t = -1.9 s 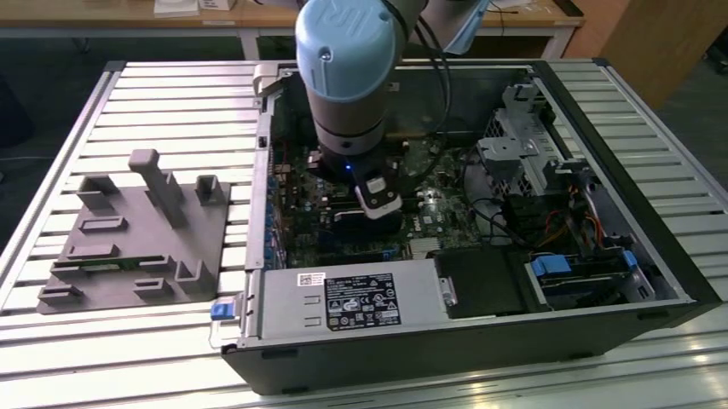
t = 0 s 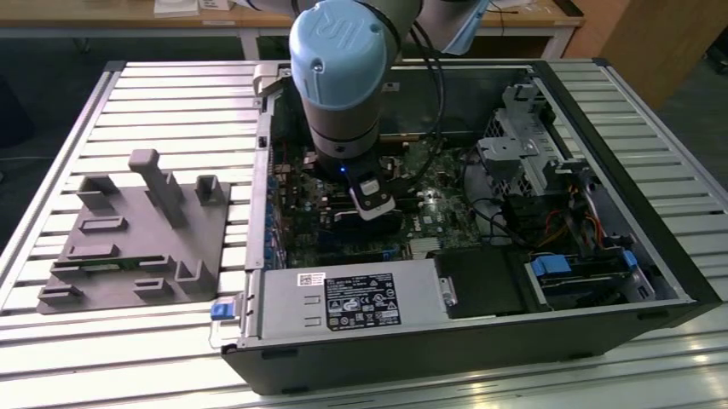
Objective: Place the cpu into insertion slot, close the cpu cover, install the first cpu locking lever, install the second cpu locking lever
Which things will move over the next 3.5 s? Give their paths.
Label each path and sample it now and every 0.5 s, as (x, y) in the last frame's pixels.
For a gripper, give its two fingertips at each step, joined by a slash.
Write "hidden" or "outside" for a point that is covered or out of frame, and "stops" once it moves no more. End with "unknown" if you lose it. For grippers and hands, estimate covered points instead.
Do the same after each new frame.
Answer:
gripper: (353, 195)/(352, 195) (353, 195)/(352, 195) (353, 192)/(352, 192) (353, 188)/(353, 188) (356, 192)/(356, 192) (364, 194)/(364, 194) (376, 193)/(376, 193) (378, 189)/(378, 189)

